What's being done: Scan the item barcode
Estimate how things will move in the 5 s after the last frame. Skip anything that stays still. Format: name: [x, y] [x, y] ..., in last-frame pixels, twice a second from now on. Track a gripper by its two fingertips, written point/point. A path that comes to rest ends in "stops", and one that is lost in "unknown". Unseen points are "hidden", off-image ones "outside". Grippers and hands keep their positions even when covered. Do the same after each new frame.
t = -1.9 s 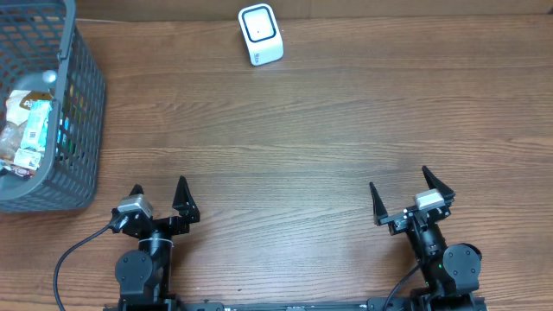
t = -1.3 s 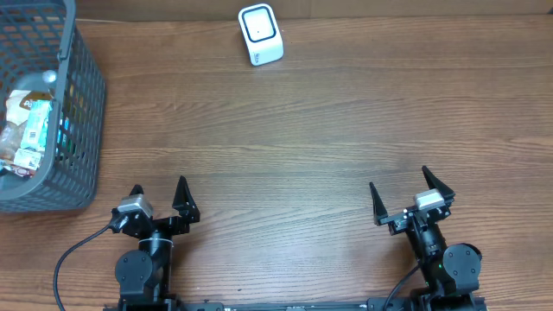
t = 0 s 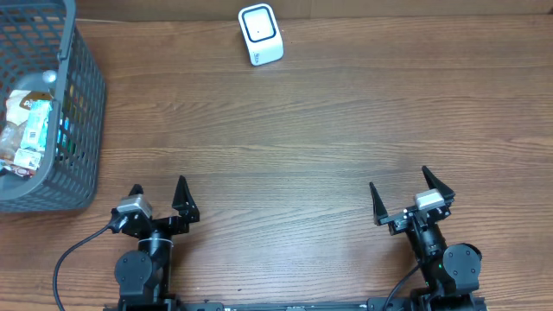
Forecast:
yellow bottle with silver cap: [63, 94] [63, 94] [63, 94] [63, 94] hidden [63, 94] [63, 94] [63, 94] [63, 94] [51, 85] [42, 79]
robot's left gripper: [142, 186]/[182, 177] [138, 182]/[179, 174] [146, 172]/[191, 175] [142, 169]/[191, 176] [133, 106]/[186, 102] outside outside outside/[33, 59] [41, 88]/[76, 81] [53, 89]/[68, 86] outside

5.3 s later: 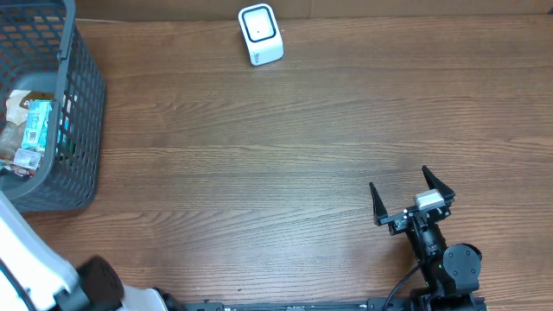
yellow bottle with silver cap: hidden [188, 49] [263, 96] [338, 143] hidden [340, 142] stops
robot's left gripper: outside [136, 23]/[155, 19] [278, 95]/[294, 92] [333, 124]/[347, 124] [327, 131]/[358, 131] [333, 105]/[378, 110] [214, 14]/[273, 14] [62, 35]/[121, 18] [50, 38]/[109, 20] stops

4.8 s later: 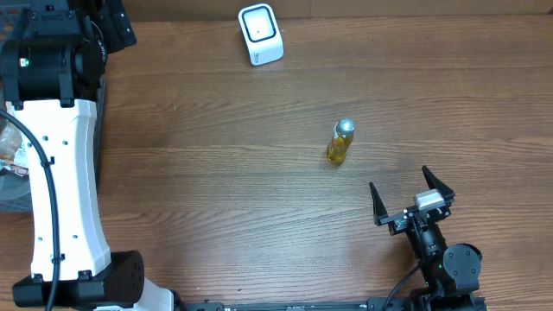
robot's left gripper: [50, 38]/[109, 20] [50, 38]/[109, 20] [50, 38]/[109, 20] [50, 38]/[109, 20] [50, 38]/[109, 20] [50, 38]/[109, 20] [51, 45]/[110, 27] [51, 46]/[110, 29] [103, 36]/[144, 23] [19, 61]/[65, 27] outside

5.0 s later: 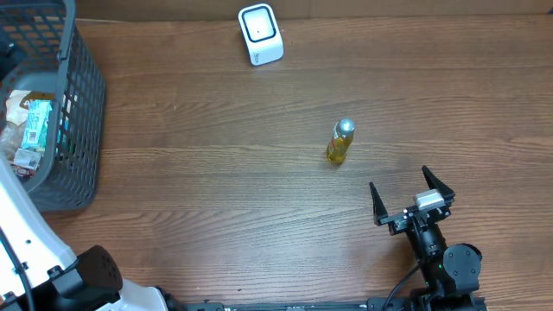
green and white container: [66, 142] [66, 142] [66, 142] hidden hidden [39, 132] [13, 79] [48, 26] [175, 24] [258, 64] [281, 108]
robot's left gripper: outside outside/[24, 99] [16, 139]/[59, 115] [45, 154]/[83, 134] [56, 155]/[84, 139] [52, 146]/[76, 131] outside/[17, 67] [3, 33]/[38, 17] [153, 20]/[191, 20] [246, 73]/[280, 77] [268, 106]/[298, 104]

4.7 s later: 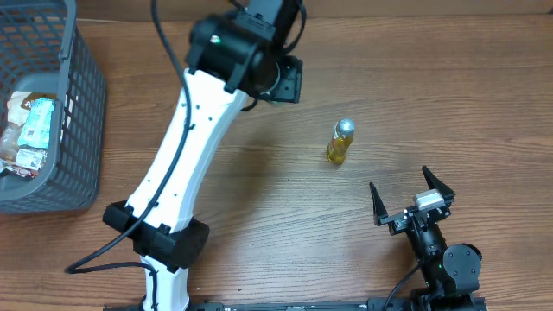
green and white container: [275, 89] [285, 120] [295, 151] [300, 165] [303, 170] [304, 171] [305, 170] [308, 170] stops
robot's left gripper: [258, 86]/[291, 87] [271, 123]/[300, 119] [282, 153]/[308, 145] [287, 170]/[312, 162] [290, 171]/[316, 162] [284, 176]/[323, 167] [285, 160]/[320, 164] [295, 165]/[322, 168] [294, 154]/[336, 157] [287, 149]/[315, 151] [295, 162]/[316, 163]

